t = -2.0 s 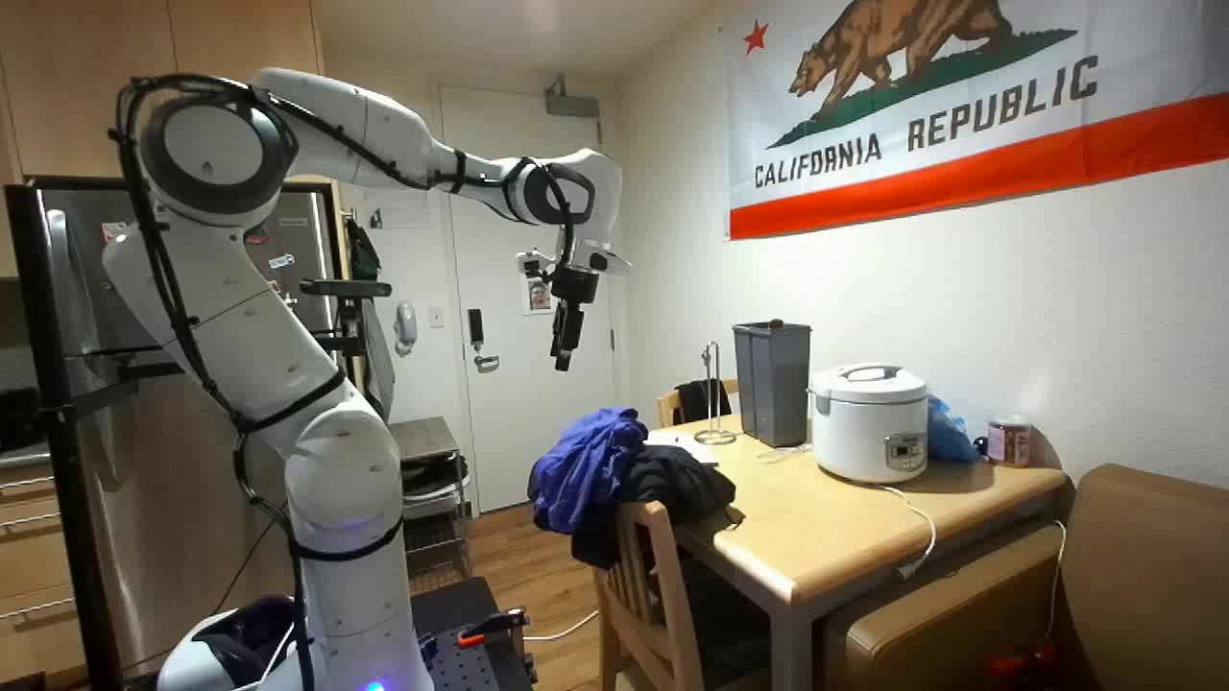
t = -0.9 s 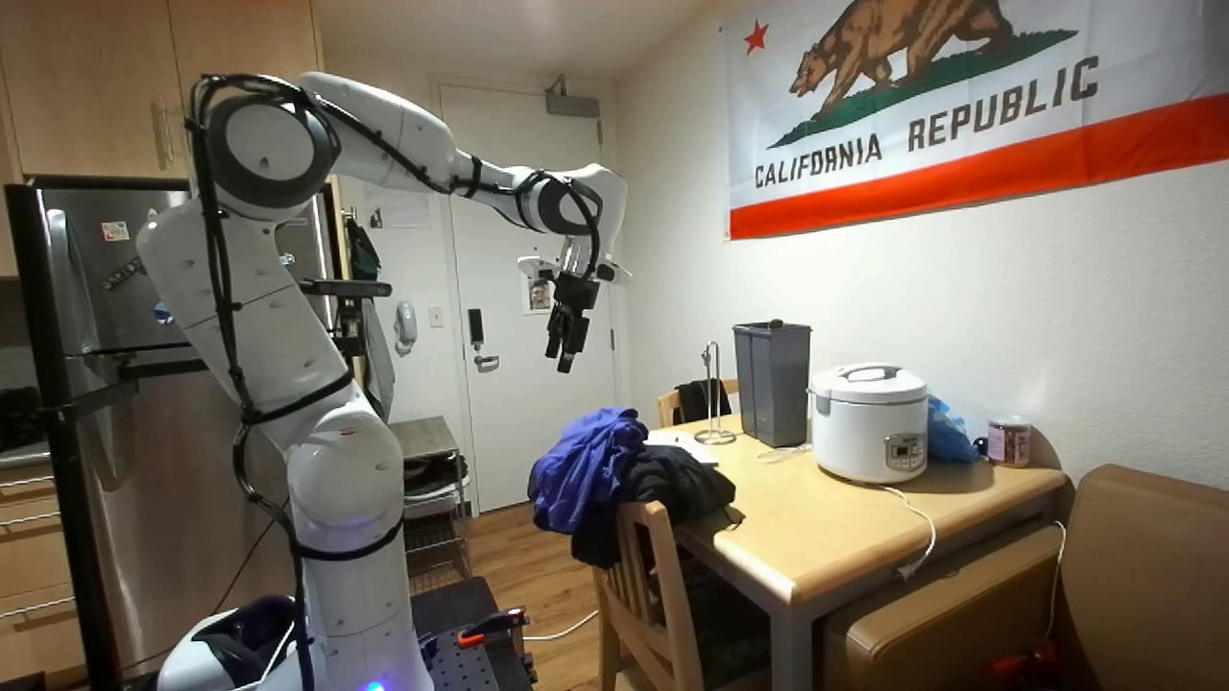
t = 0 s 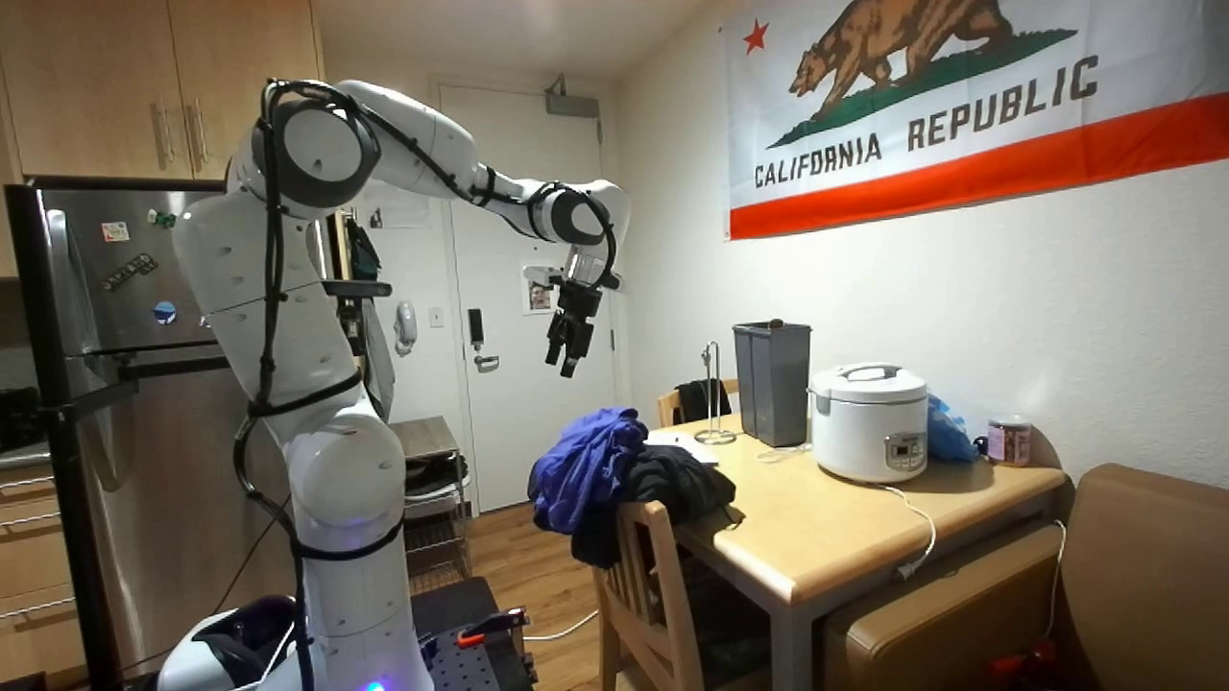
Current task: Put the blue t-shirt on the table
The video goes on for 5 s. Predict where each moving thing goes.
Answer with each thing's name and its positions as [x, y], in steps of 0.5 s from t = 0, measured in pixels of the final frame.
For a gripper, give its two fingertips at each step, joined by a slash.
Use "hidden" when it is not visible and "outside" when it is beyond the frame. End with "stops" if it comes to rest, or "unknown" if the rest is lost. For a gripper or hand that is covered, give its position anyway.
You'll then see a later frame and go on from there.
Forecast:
blue t-shirt: [584, 464] [584, 464] [584, 464] [584, 464] [584, 464] [584, 466] [583, 465] [583, 457] [589, 441] [604, 429] [625, 422]
gripper: [567, 378]/[552, 365] [587, 391]/[571, 384] [627, 391]/[607, 389] [639, 404]/[620, 400] [631, 420]/[616, 408] [612, 424]/[604, 414] [608, 420]/[608, 419] [605, 390]/[604, 389] [608, 362]/[607, 361] [624, 344]/[623, 343] [638, 324]/[637, 324]

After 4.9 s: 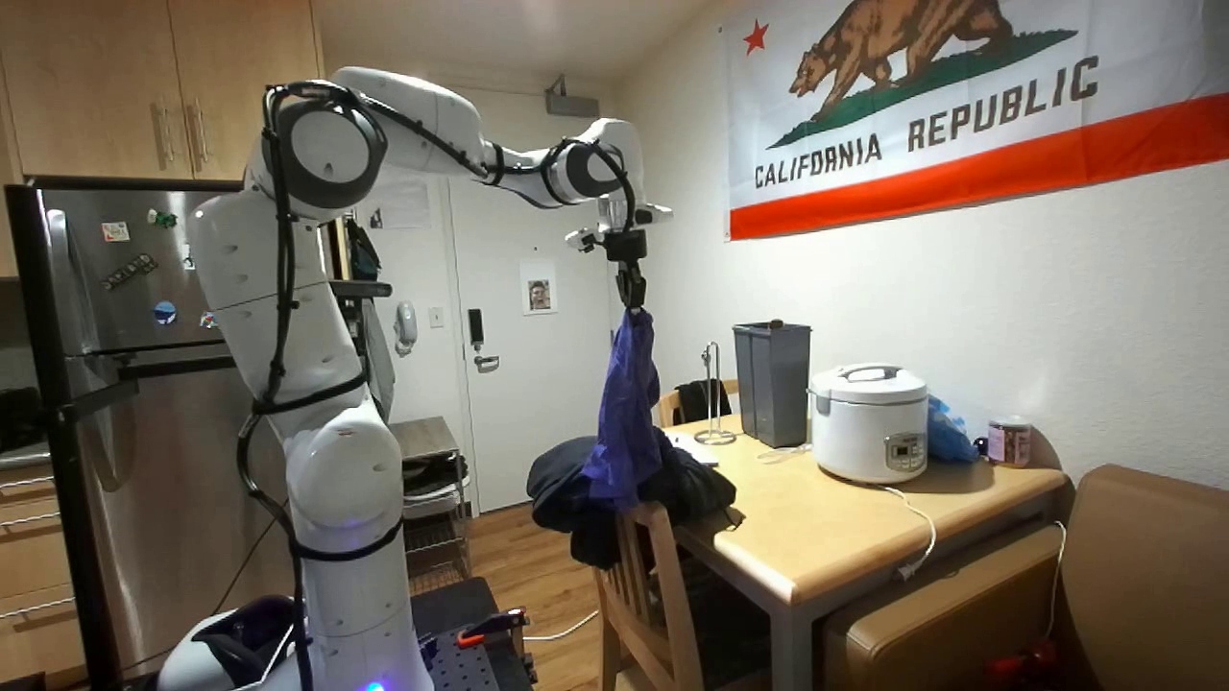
blue t-shirt: [624, 422] [634, 420] [644, 419] [656, 420] [682, 414] [710, 420] [738, 428] [759, 431] [772, 420] [767, 418] [780, 420]
gripper: [636, 327]/[635, 326] [650, 313]/[649, 313] [651, 311]/[650, 311] [666, 310]/[665, 310] [692, 296]/[691, 295] [711, 281]/[710, 281] [733, 274]/[732, 273] [742, 276]/[741, 275] [757, 261]/[756, 261] [756, 261]/[755, 261] [770, 266]/[769, 265]

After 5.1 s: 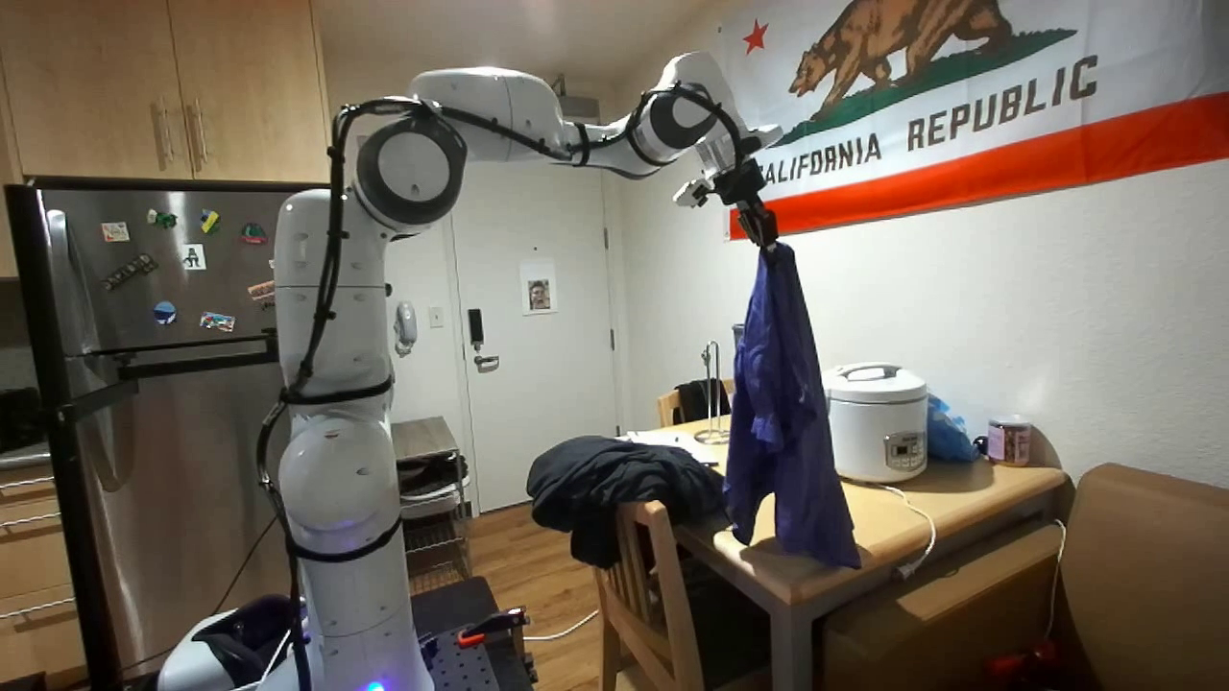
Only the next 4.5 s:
blue t-shirt: [785, 420] [796, 430] [807, 439] [811, 448] [801, 457] [801, 459] [793, 484] [795, 505] stops
gripper: [777, 263]/[776, 263] [796, 261]/[795, 260] [812, 298]/[811, 298] [799, 320]/[798, 320] [784, 340]/[783, 340] [784, 345]/[783, 344] [787, 387]/[786, 386] [778, 437]/[777, 436] [761, 460]/[760, 459] [769, 459]/[768, 458]

